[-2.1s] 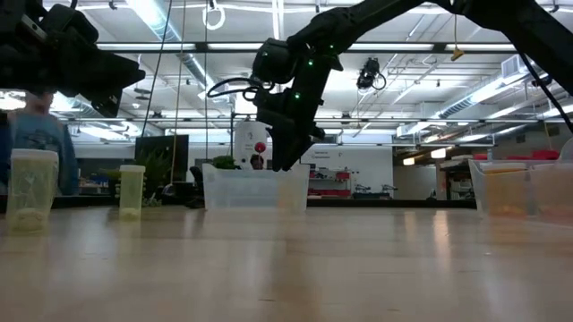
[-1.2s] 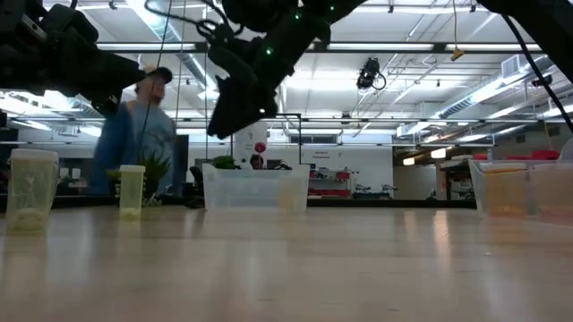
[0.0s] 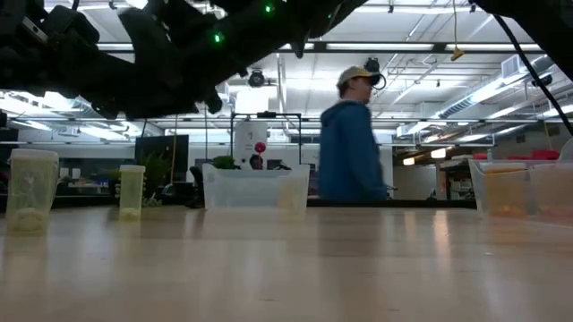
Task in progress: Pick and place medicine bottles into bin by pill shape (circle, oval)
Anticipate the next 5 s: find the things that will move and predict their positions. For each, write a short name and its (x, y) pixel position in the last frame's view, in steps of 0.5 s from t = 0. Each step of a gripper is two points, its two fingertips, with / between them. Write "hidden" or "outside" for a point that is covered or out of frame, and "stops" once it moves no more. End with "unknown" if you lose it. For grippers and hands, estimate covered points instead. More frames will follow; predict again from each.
robot's left gripper: (144, 79)/(138, 72) (144, 79)/(138, 72) (144, 79)/(139, 72) (144, 79)/(138, 72) (144, 80)/(139, 70) (144, 79)/(139, 70) (141, 90)/(136, 80) (139, 118)/(133, 108) (124, 148)/(122, 134) (109, 159)/(104, 150) (118, 175)/(106, 170)
robot's right gripper: (109, 106)/(128, 114) (148, 94)/(161, 99) (264, 31)/(267, 37) (366, 14)/(364, 23) (417, 35)/(410, 44) (444, 59)/(436, 69) (444, 73)/(437, 84) stops

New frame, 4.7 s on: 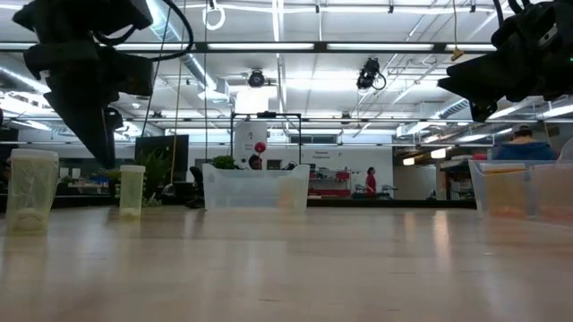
translucent yellow pill bottle with white cap: (131, 191) (131, 191) (143, 186) (156, 180) (181, 166) (229, 138) (243, 146) (249, 169) (238, 185) (232, 189) (232, 189)
robot's left gripper: (112, 164)/(106, 156) (131, 176)/(120, 173) (135, 183)/(126, 182) (137, 182)/(131, 181) (183, 157)/(180, 154) (231, 123)/(231, 120) (242, 140)/(244, 140) (252, 166)/(255, 166) (237, 179)/(240, 179) (229, 180)/(231, 180) (228, 180)/(232, 180)

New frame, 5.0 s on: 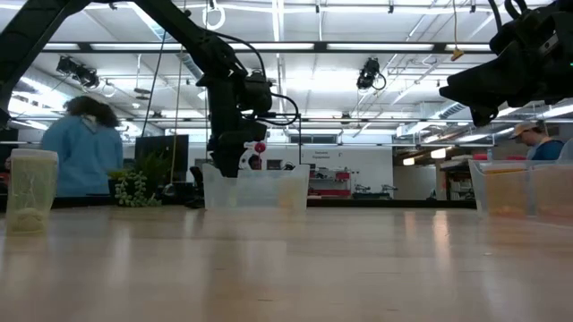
robot's left gripper: (228, 180)/(232, 180) (224, 177)/(228, 178) (236, 157)/(238, 157) (235, 143)/(228, 140) (191, 145)/(181, 141) (96, 135)/(76, 129) (11, 147)/outside (36, 148)/outside (41, 186)/outside (45, 185)/(14, 185) (43, 185)/(16, 185)
robot's right gripper: (445, 84)/(438, 94) (445, 84)/(438, 94) (445, 85)/(438, 94) (445, 85)/(438, 95) (445, 88)/(438, 97) (446, 98)/(438, 107) stops

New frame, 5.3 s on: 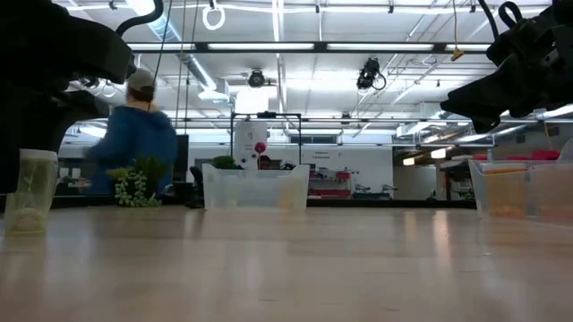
translucent yellow pill bottle with white cap: (30, 191) (56, 191) (91, 165) (144, 162) (196, 163) (229, 160) (244, 158) (258, 157) (250, 178) (257, 174) (263, 174)
robot's left gripper: (43, 185)/(17, 185) (62, 185)/(42, 185) (90, 159)/(75, 156) (143, 161)/(133, 160) (197, 161)/(190, 161) (232, 152)/(230, 153) (253, 126)/(253, 127) (254, 155)/(254, 157) (248, 177)/(248, 179) (254, 172)/(254, 174) (260, 171)/(259, 173)

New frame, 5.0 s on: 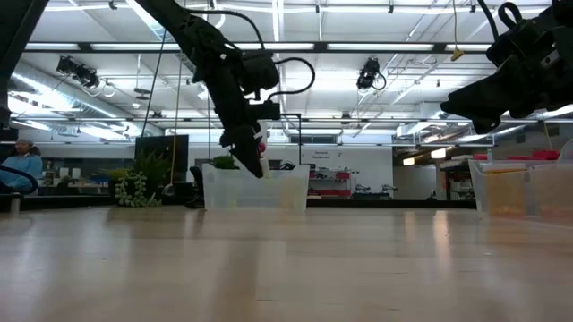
translucent yellow pill bottle with white cap: (263, 174) (252, 186) stops
robot's left gripper: (260, 171)/(259, 173) (255, 182)/(254, 185) (255, 181)/(253, 185) (253, 168)/(250, 172) (254, 136)/(253, 138) (249, 81)/(248, 79) (216, 89)/(215, 85) (182, 95)/(181, 90) (165, 95)/(162, 88) (151, 111)/(147, 104) (147, 117)/(142, 109)

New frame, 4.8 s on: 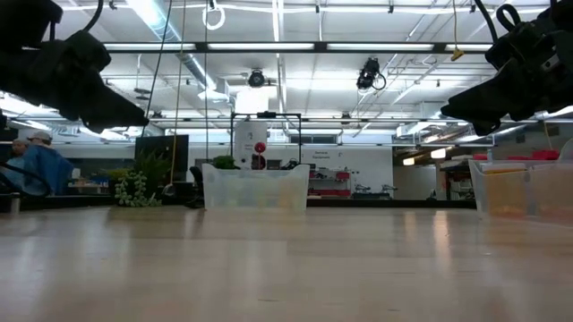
robot's left gripper: (147, 121)/(143, 113) (146, 112)/(139, 104) (144, 85)/(139, 80) (141, 86)/(136, 82) (142, 81)/(137, 78) stops
robot's right gripper: (447, 106)/(440, 114) (447, 106)/(440, 114) (447, 106)/(440, 114) (447, 106)/(440, 114) (446, 96)/(438, 105) (440, 67)/(434, 76) (449, 72)/(441, 82) (459, 60)/(450, 72) (457, 68)/(448, 80) (463, 75)/(451, 85) (465, 90)/(452, 99)

